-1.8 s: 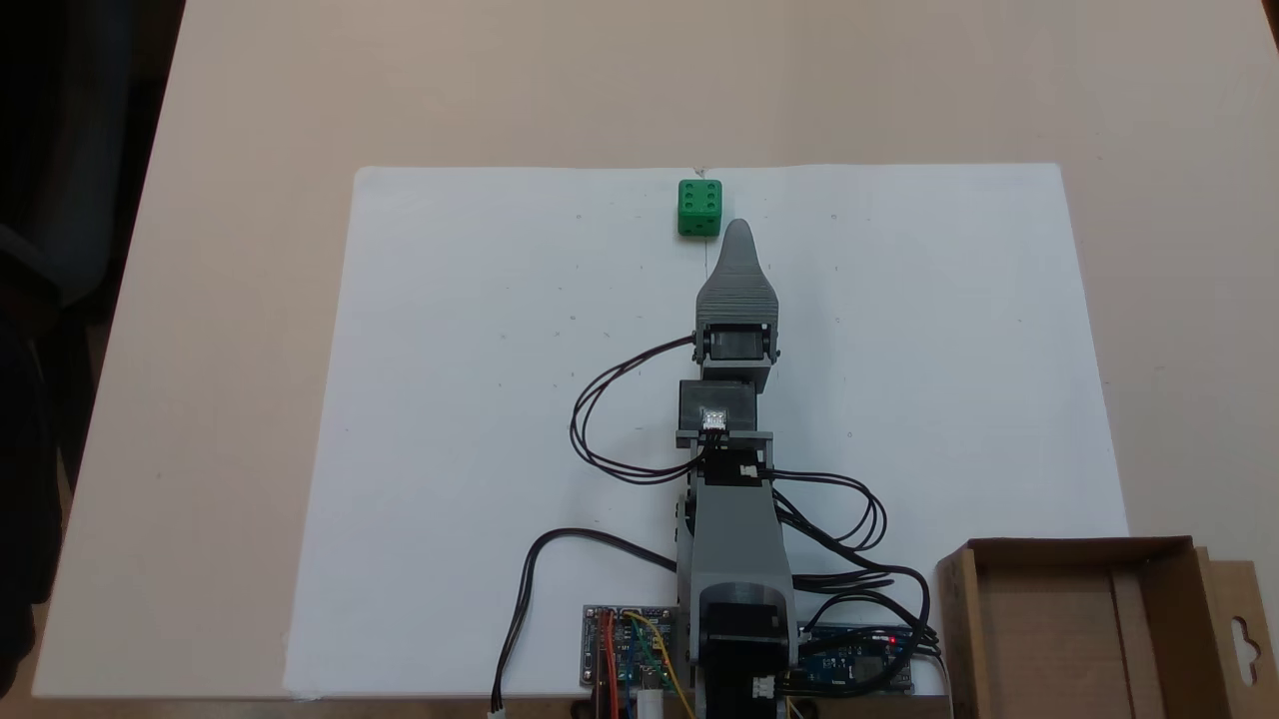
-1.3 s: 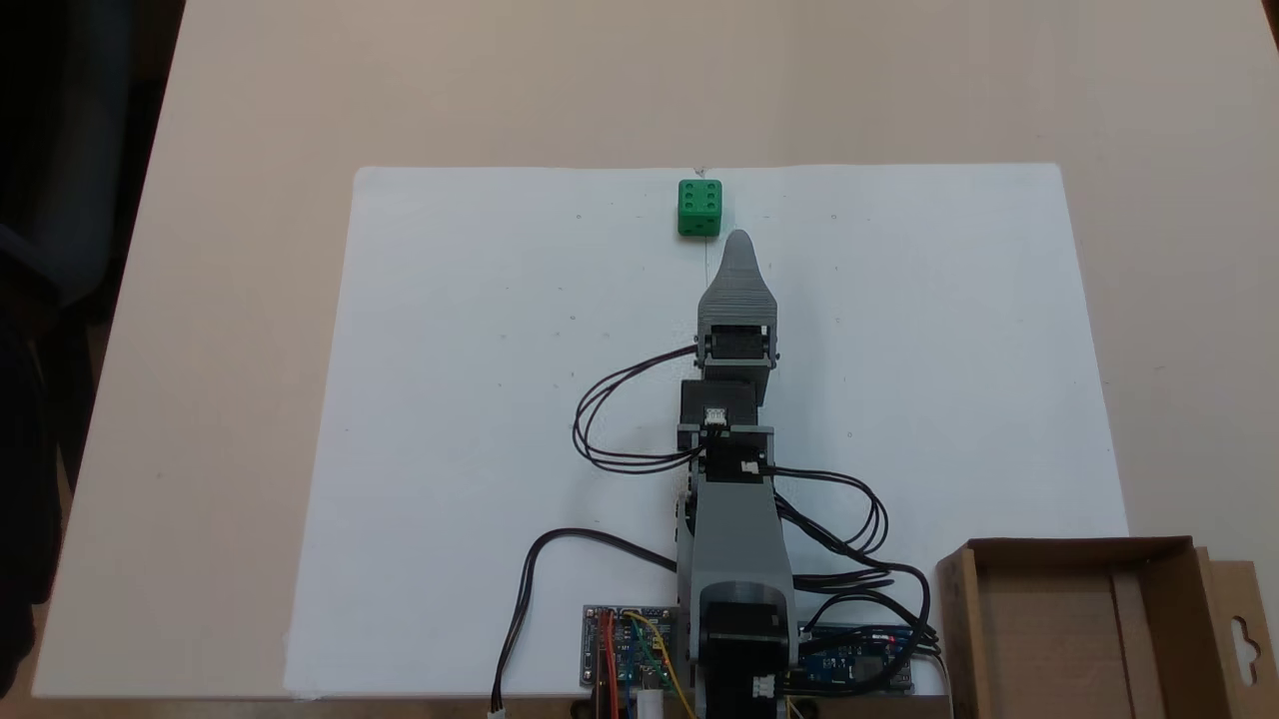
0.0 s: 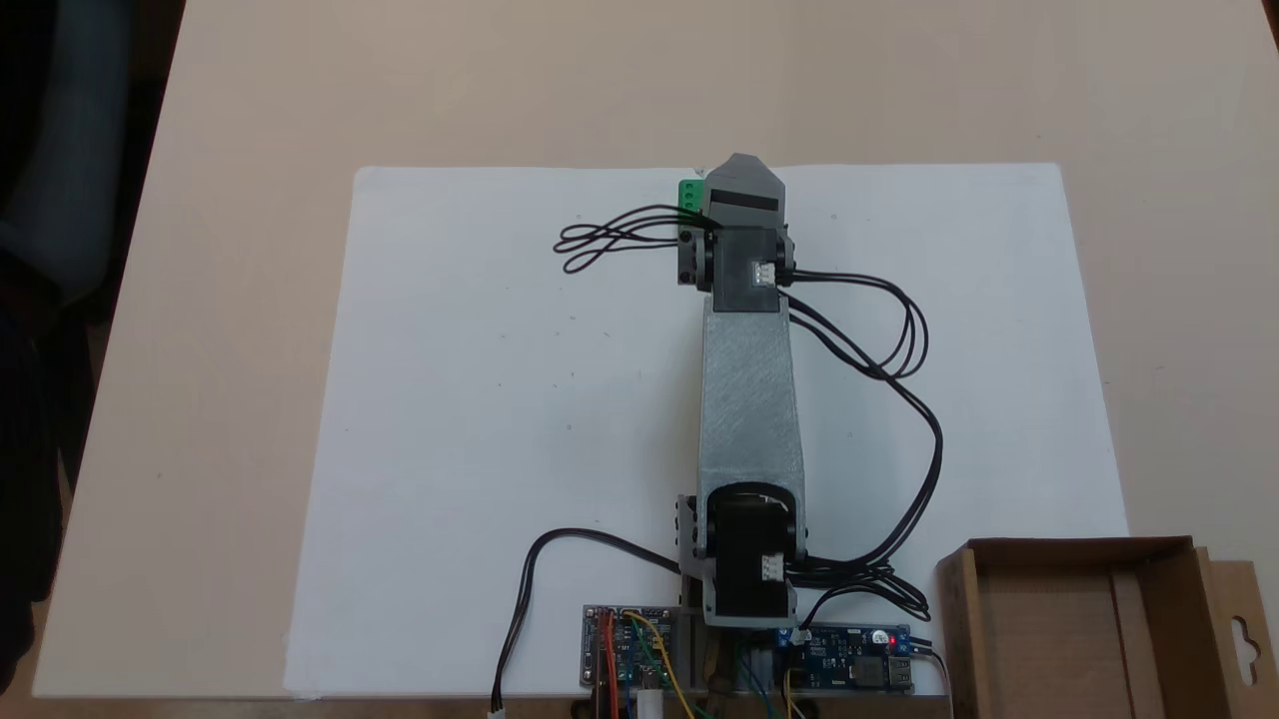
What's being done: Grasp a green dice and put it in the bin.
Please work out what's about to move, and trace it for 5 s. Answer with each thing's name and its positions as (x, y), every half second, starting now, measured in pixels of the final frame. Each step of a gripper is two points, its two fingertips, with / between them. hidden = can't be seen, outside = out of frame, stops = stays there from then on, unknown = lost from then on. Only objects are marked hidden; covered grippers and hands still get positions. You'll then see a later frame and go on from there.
gripper: (721, 66)/(727, 139) (719, 14)/(727, 90) (702, 30)/(711, 101) (689, 58)/(700, 124) (674, 70)/(686, 134) (674, 79)/(686, 141) (688, 84)/(699, 145) (688, 105)/(697, 159) (693, 131)/(698, 162) (779, 87)/(779, 121) (1180, 170)/(1142, 205)

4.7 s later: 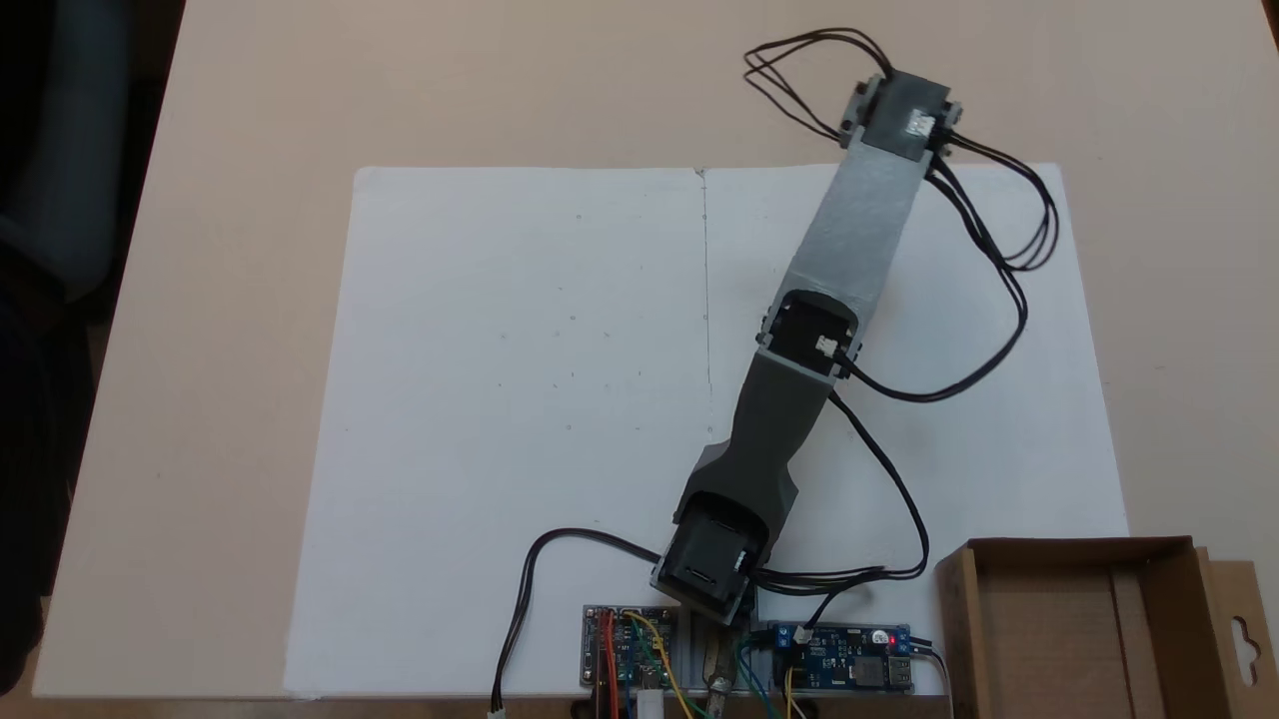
gripper: (944, 67)/(931, 106) outside/(1233, 315) outside outside outside/(1232, 671) outside/(1186, 633) outside outside/(1219, 75) (842, 3)/(825, 85) (728, 111)/(726, 175) (727, 225)/(725, 275)

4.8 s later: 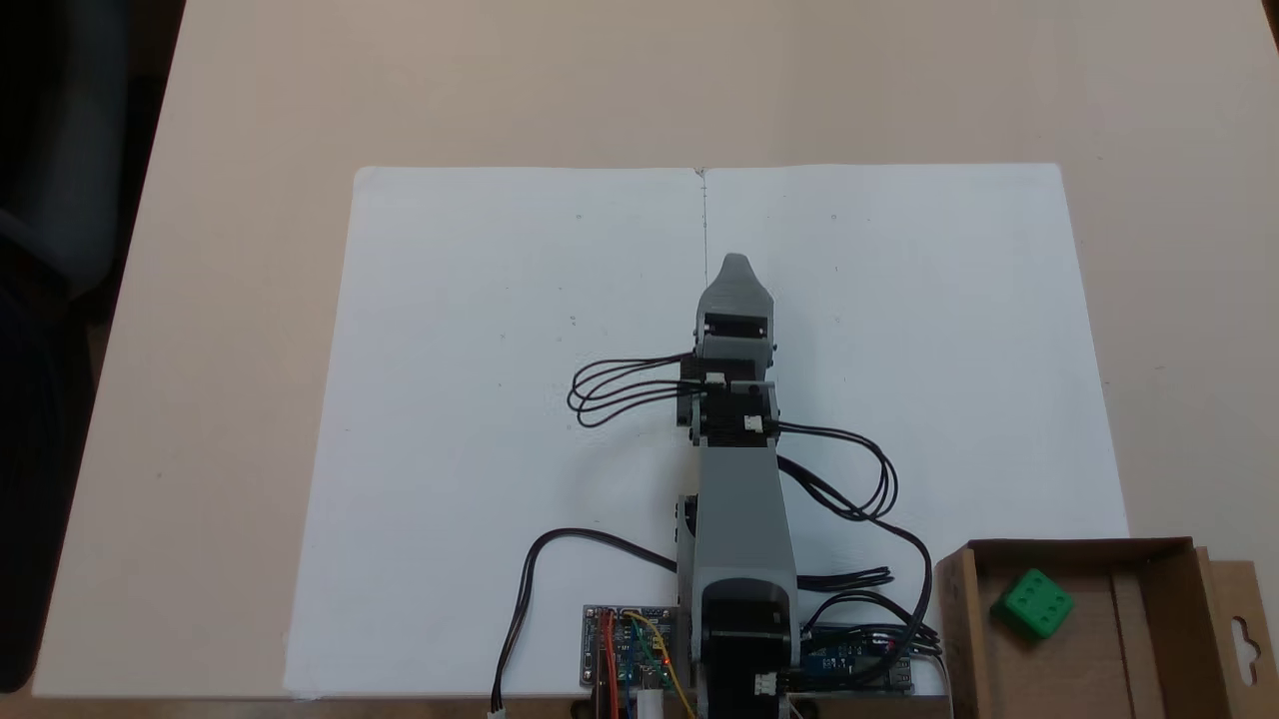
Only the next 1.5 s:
gripper: (728, 194)/(726, 248) (732, 237)/(726, 277) (739, 227)/(730, 252) (745, 233)/(736, 239)

